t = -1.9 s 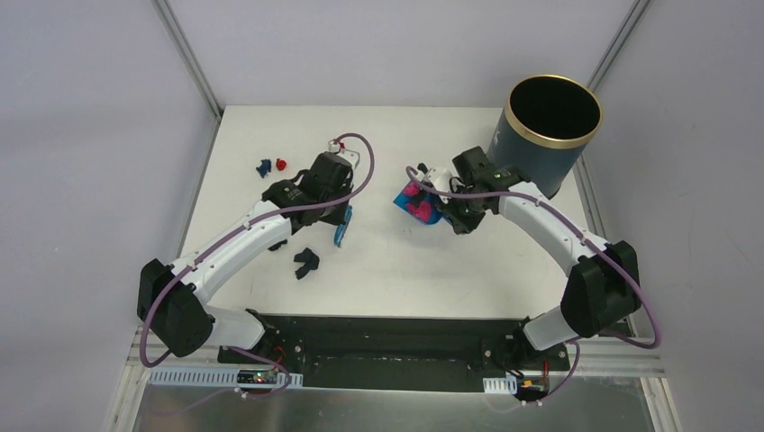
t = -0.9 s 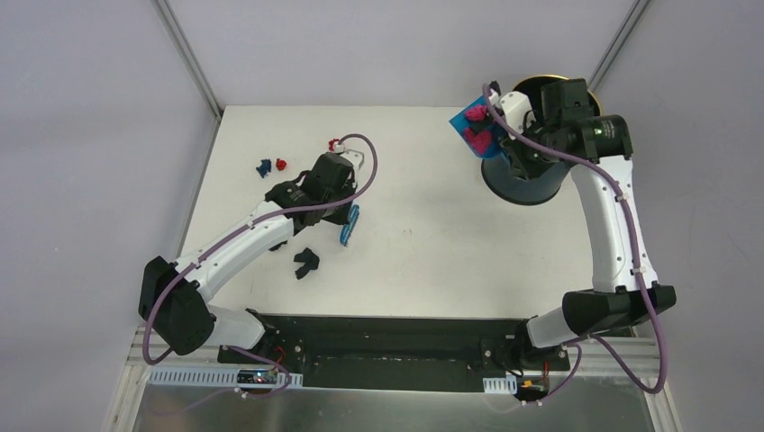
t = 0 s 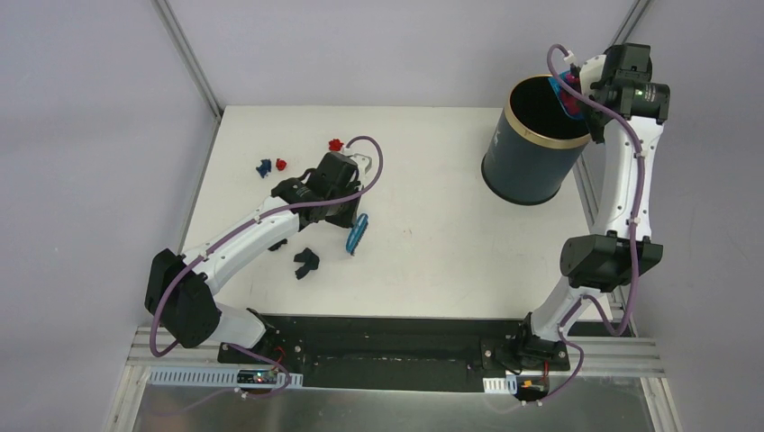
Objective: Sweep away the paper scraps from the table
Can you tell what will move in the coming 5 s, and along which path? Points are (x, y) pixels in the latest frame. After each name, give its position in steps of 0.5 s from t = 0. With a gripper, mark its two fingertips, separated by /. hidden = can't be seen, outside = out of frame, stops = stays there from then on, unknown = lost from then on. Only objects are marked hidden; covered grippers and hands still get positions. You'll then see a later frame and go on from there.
blue dustpan: (571, 97) (571, 94) (587, 72) (590, 75) (552, 95) (509, 139) (471, 199) (458, 222) (460, 222) (464, 221) (463, 214)
blue hand brush: (356, 232) (356, 233) (358, 234) (358, 234) (358, 237) (354, 235) (348, 228) (347, 226) (349, 227) (349, 227) (344, 218)
robot's left gripper: (352, 218)/(355, 220) (352, 220)/(355, 221) (354, 220)/(357, 222) (354, 221)/(357, 222) (355, 224)/(358, 226) (351, 222)/(354, 223) (343, 213)/(347, 214) (344, 213)/(347, 214) (345, 213)/(349, 214) (345, 213)/(349, 214) (339, 209)/(342, 210)
robot's right gripper: (605, 138)/(610, 136) (614, 117)/(616, 113) (628, 90)/(630, 85) (630, 105)/(632, 101) (615, 110)/(620, 107) (506, 218)/(509, 215) (487, 258)/(489, 256) (486, 249)/(489, 247) (477, 257)/(493, 242) (491, 249)/(497, 244) (494, 239)/(497, 236)

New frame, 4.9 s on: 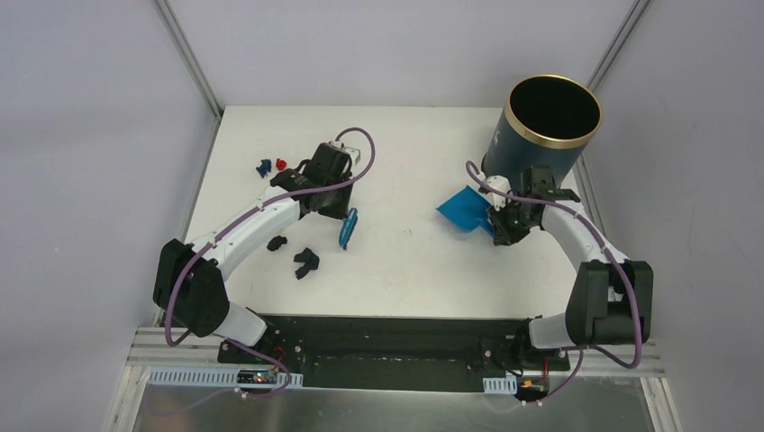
blue dustpan: (467, 211) (442, 231) (433, 235) (434, 235) (434, 235) (436, 236) (439, 237) (441, 238) (442, 239) (438, 241) (426, 235)
blue hand brush: (347, 226) (325, 172) (307, 134) (313, 149) (319, 165) (349, 181) (346, 160) (347, 141) (353, 137) (361, 151) (369, 167)
dark blue paper scrap: (264, 167) hidden hidden hidden (337, 171) (366, 183) (387, 192) stops
small red paper scrap: (281, 164) hidden hidden hidden (332, 181) (356, 195) (375, 203) stops
crumpled red paper scrap: (335, 144) (335, 144) (335, 144) hidden hidden hidden (335, 144) (339, 145) (347, 149) (365, 159) (378, 174)
robot's left gripper: (342, 211)/(346, 212) (321, 157)/(325, 158) (271, 137)/(275, 139) (255, 150)/(258, 151) (294, 158)/(297, 159) (368, 177)/(370, 179) (349, 145)/(352, 147) (338, 121)/(340, 123) (344, 132)/(347, 135) (369, 144)/(372, 146) (376, 158)/(379, 160)
robot's right gripper: (495, 241)/(498, 239) (477, 260)/(479, 257) (469, 263)/(472, 260) (469, 263)/(471, 260) (470, 262)/(473, 259) (472, 261)/(474, 258) (475, 262)/(477, 259) (477, 260)/(480, 257) (478, 263)/(481, 260) (477, 266)/(479, 263) (467, 256)/(469, 252)

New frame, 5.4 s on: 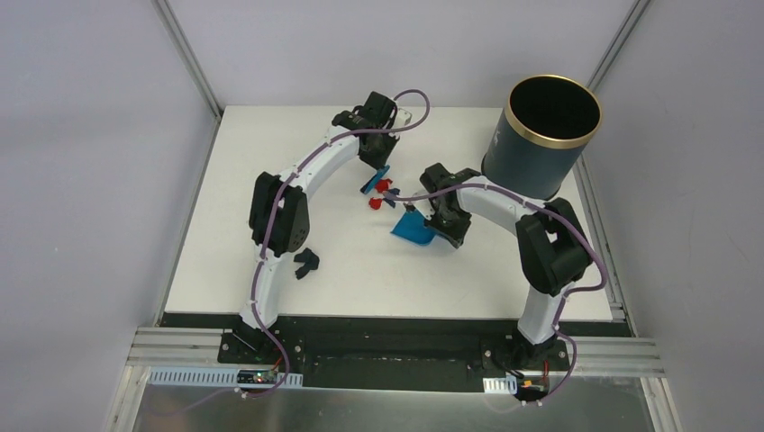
blue dustpan: (415, 228) (412, 228) (412, 231) (408, 238) (397, 251) (386, 262) (375, 272) (379, 271) (384, 254) (395, 237) (416, 206)
blue hand brush: (375, 177) (387, 195) (396, 207) (373, 218) (320, 234) (321, 246) (352, 255) (358, 251) (325, 228) (320, 233) (322, 234)
small red paper scrap: (375, 203) (396, 219) (418, 236) (415, 247) (405, 262) (396, 273) (387, 282) (391, 283) (394, 270) (406, 254) (426, 221)
crumpled red paper scrap: (383, 185) (399, 206) (411, 219) (407, 228) (397, 242) hidden hidden hidden hidden hidden (429, 190)
large black paper scrap: (307, 263) (307, 263) (307, 263) (307, 263) (307, 263) (328, 268) (362, 278) (372, 277) (380, 259) (388, 243) (407, 204)
robot's left gripper: (380, 169)/(383, 171) (390, 184)/(393, 185) (401, 193)/(403, 193) (381, 189)/(384, 189) (322, 200)/(326, 201) (303, 233)/(306, 234) (352, 240)/(355, 241) (355, 234)/(358, 234) (321, 210)/(325, 211) (315, 223)/(318, 223) (316, 219)/(320, 219)
robot's right gripper: (456, 245)/(458, 241) (453, 244)/(454, 240) (455, 247)/(457, 243) (457, 247)/(459, 244) (447, 254)/(449, 251) (430, 274)/(430, 270) (424, 276)/(424, 272) (425, 276)/(425, 272) (430, 265)/(430, 260) (440, 253)/(440, 249) (461, 226)/(462, 222)

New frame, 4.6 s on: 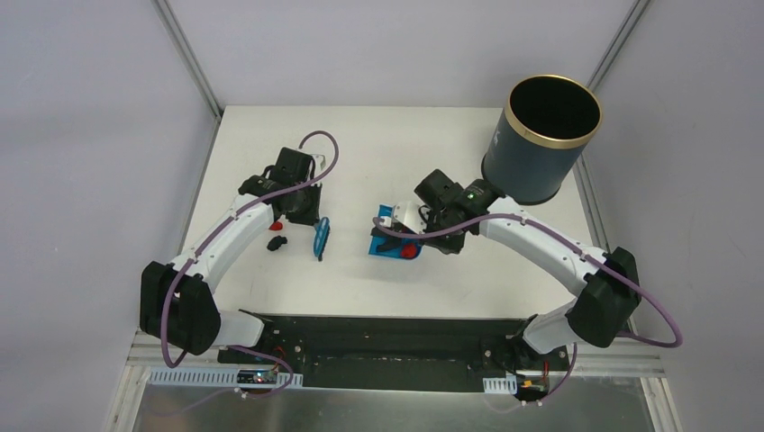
blue dustpan: (398, 234) (420, 199) (466, 158) (511, 116) (547, 94) (573, 90) (589, 70) (594, 67) (515, 117) (421, 182) (389, 242)
blue hand brush: (320, 235) (322, 234) (324, 234) (325, 235) (326, 235) (327, 236) (327, 236) (327, 236) (320, 232) (304, 224) (270, 212)
small red paper scrap: (408, 251) (430, 214) (472, 172) (515, 129) hidden hidden hidden hidden hidden hidden hidden
large black paper scrap: (389, 240) (412, 196) (460, 153) (508, 109) hidden hidden hidden hidden hidden hidden hidden
robot's left gripper: (315, 221)/(319, 221) (316, 219)/(320, 219) (319, 220)/(322, 220) (320, 221)/(324, 221) (320, 221)/(324, 222) (321, 222)/(325, 222) (321, 222)/(324, 223) (321, 222)/(324, 223) (320, 222)/(324, 222) (301, 213)/(304, 214) (254, 201)/(258, 202)
robot's right gripper: (445, 250)/(446, 246) (466, 221)/(468, 217) (508, 183)/(511, 179) (543, 146)/(547, 143) (587, 143)/(592, 141) (622, 121)/(626, 117) (626, 89)/(627, 84) (638, 85)/(640, 80) (580, 98)/(583, 93) (467, 207)/(468, 203) (431, 266)/(432, 262)

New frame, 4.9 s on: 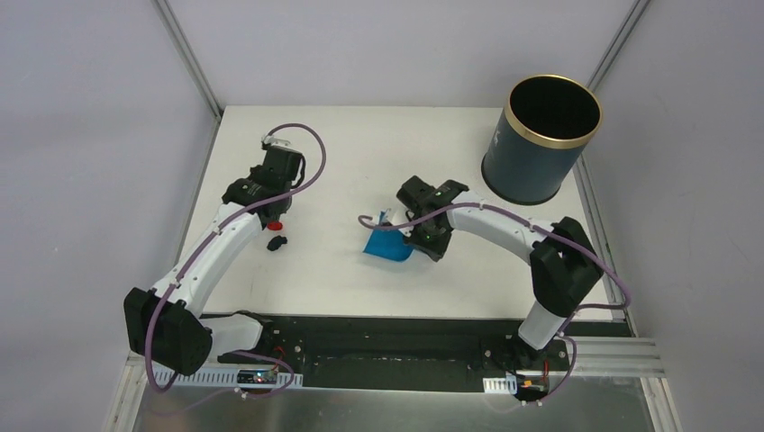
blue dustpan: (390, 240) (383, 253) (376, 266) (374, 261) (376, 259) (376, 259) (378, 258) stops
blue hand brush: (267, 210) (283, 221) (298, 231) (322, 227) (323, 228) (323, 228) (326, 229) (336, 233) (346, 236) stops
small black paper scrap: (277, 242) (292, 241) (308, 240) (331, 241) (333, 242) (333, 242) (337, 243) (348, 248) (363, 253) stops
elongated red paper scrap: (273, 223) (292, 225) (311, 227) (336, 226) (338, 226) (338, 226) (341, 227) (354, 232) (365, 235) stops
robot's left gripper: (257, 200)/(261, 201) (264, 213)/(268, 214) (302, 217)/(306, 217) (317, 215)/(320, 215) (316, 215)/(320, 215) (316, 215)/(320, 215) (318, 215)/(321, 216) (323, 219)/(327, 219) (346, 224)/(348, 224) (319, 217)/(322, 218) (312, 218)/(316, 218)
robot's right gripper: (435, 258)/(436, 254) (429, 287)/(429, 283) (422, 276)/(422, 272) (425, 283)/(428, 264) (420, 275)/(427, 256) (417, 279)/(422, 264) (422, 274)/(423, 270) (424, 265)/(425, 260) stops

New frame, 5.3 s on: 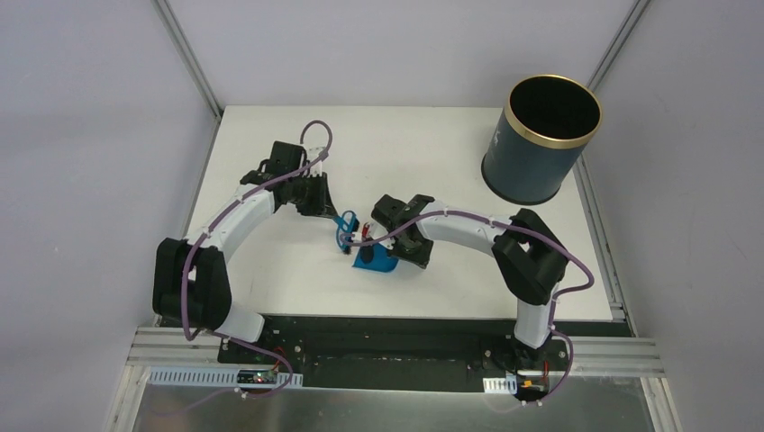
blue dustpan: (378, 253) (380, 244) (383, 234) (392, 233) (408, 236) (412, 235) (413, 229) (415, 210) (422, 187) (435, 163) (494, 115)
blue hand brush: (345, 229) (344, 223) (337, 215) (335, 207) (334, 196) (365, 201) (389, 206) (372, 189) (351, 203) (346, 221) (351, 224)
small black paper scrap: (366, 253) (377, 248) (390, 242) (404, 241) (420, 244) (424, 242) (425, 236) (427, 220) (434, 199) (445, 181) (499, 137)
elongated red paper scrap: (365, 232) (367, 221) (369, 211) (374, 212) (379, 210) (393, 208) (405, 204) (414, 184) (420, 167) hidden hidden
robot's left gripper: (334, 214)/(337, 214) (348, 218)/(351, 217) (324, 204)/(327, 204) (317, 206)/(320, 206) (320, 191)/(323, 191) (358, 182)/(361, 182) (386, 189)/(388, 188) (350, 157)/(353, 158) (337, 209)/(341, 210) (339, 206)/(342, 207) (344, 209)/(347, 210)
robot's right gripper: (423, 266)/(425, 261) (423, 268)/(424, 263) (428, 258)/(430, 254) (434, 258)/(436, 253) (461, 262)/(463, 258) (454, 250)/(456, 246) (456, 248)/(458, 244) (455, 229)/(458, 226) (462, 214)/(465, 210) (475, 201)/(478, 198) (527, 167)/(532, 164)

